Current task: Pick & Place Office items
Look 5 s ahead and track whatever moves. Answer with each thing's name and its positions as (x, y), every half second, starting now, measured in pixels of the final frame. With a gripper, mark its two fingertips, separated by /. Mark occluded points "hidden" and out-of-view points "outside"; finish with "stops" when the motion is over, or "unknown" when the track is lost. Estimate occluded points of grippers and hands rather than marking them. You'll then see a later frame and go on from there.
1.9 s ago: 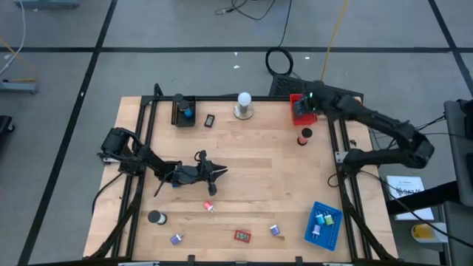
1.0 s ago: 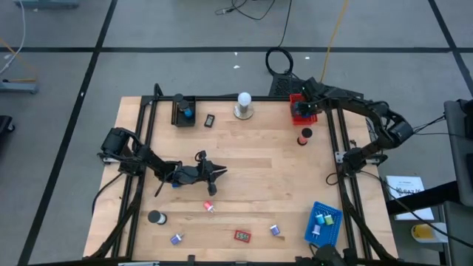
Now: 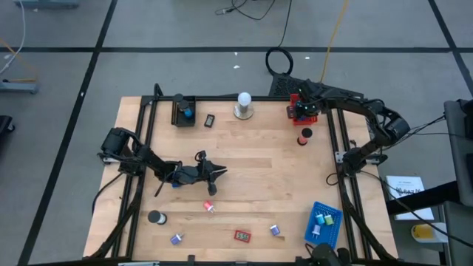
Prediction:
robot's left gripper: (227, 168)/(227, 170) (227, 168)/(227, 170) (226, 168)/(227, 170) (226, 168)/(227, 170) (226, 168)/(227, 170) (226, 166)/(227, 168) (228, 166)/(228, 168) (231, 172)/(232, 175) (232, 179)/(233, 182) (229, 178)/(229, 181) (229, 176)/(230, 179)
robot's right gripper: (295, 115)/(303, 114) (297, 107)/(301, 106) (299, 114)/(299, 114) (298, 109)/(298, 109) (297, 104)/(298, 104) (287, 109)/(287, 109) (285, 117)/(285, 116) (277, 139)/(278, 138) (270, 171)/(270, 170) (262, 178)/(262, 178) (264, 187)/(264, 187)

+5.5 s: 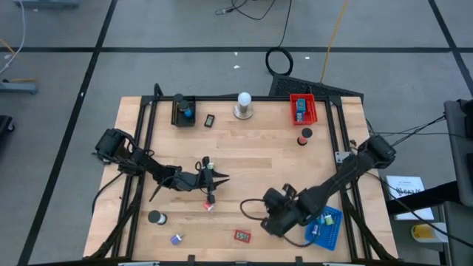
robot's right gripper: (268, 207)/(268, 207) (278, 228)/(280, 226) (271, 236)/(281, 227) (275, 232)/(280, 227) (277, 231)/(282, 226) (274, 232)/(280, 224) (276, 232)/(280, 227) (304, 233)/(309, 228) (328, 238)/(330, 231) stops

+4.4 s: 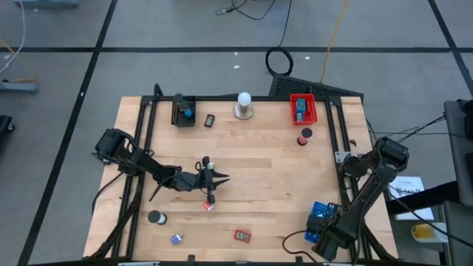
robot's left gripper: (230, 176)/(230, 179) (230, 176)/(230, 179) (230, 176)/(230, 179) (230, 176)/(230, 179) (230, 176)/(230, 179) (230, 176)/(230, 179) (230, 176)/(230, 179) (229, 176)/(230, 179) (230, 176)/(230, 179) (230, 179)/(231, 181) (221, 184)/(222, 185)
robot's right gripper: (329, 235)/(330, 228) (327, 238)/(330, 228) (330, 237)/(330, 232) (304, 217)/(304, 217) (271, 205)/(271, 205) (259, 199)/(259, 199) (260, 198)/(260, 197) (257, 193)/(257, 192) (256, 188)/(256, 188) stops

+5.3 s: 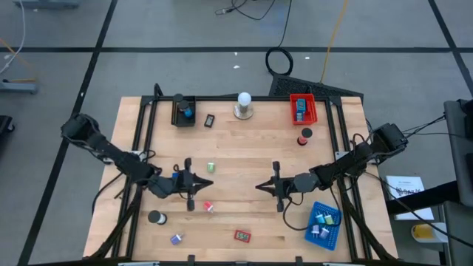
robot's left gripper: (213, 183)/(213, 183) (211, 178)/(211, 178) (204, 180)/(204, 181) (188, 178)/(190, 185) (179, 184)/(187, 192) (175, 187)/(187, 198) (171, 185)/(183, 194) (171, 183)/(179, 190) (171, 181)/(179, 186) (170, 177)/(181, 185) (168, 177)/(177, 184)

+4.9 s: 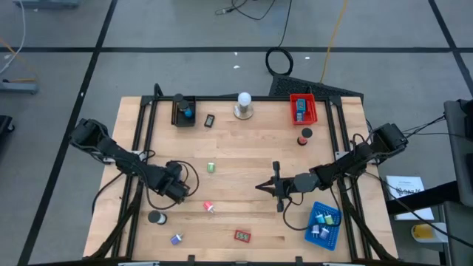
blue rectangular eraser: hidden hidden (198, 174) (227, 172) (245, 166) (253, 164) (253, 164) hidden hidden hidden hidden
robot's left gripper: (167, 177)/(178, 184) (170, 178)/(175, 183) (197, 175)/(201, 182) (229, 163)/(231, 170) (247, 157)/(248, 164) (241, 155)/(242, 166) (232, 166)/(232, 166) (217, 164)/(217, 165) stops
robot's right gripper: (256, 187)/(256, 187) (256, 187)/(256, 187) (256, 187)/(256, 187) (256, 187)/(256, 187) (256, 187)/(256, 187) (256, 187)/(256, 187) (254, 185)/(254, 185) (251, 158)/(251, 158) (251, 165)/(254, 158) (252, 170)/(255, 158) (251, 170)/(253, 160)

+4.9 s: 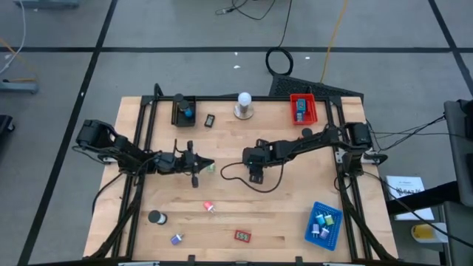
robot's left gripper: (214, 161)/(215, 162) (214, 161)/(215, 162) (214, 161)/(214, 162) (214, 161)/(214, 162) (214, 159)/(214, 160) (214, 159)/(214, 160) (214, 159)/(214, 160) (214, 159)/(214, 160) (220, 159)/(220, 160) (220, 166)/(221, 167) (220, 176)/(220, 177)
robot's right gripper: (251, 169)/(253, 159) (252, 169)/(254, 162) (271, 135)/(275, 129) (294, 107)/(300, 105) (301, 108)/(307, 106) (304, 110)/(311, 109) (302, 109)/(311, 107) (306, 101)/(310, 100) (285, 116)/(285, 115) (266, 156)/(266, 156) (260, 174)/(260, 174)

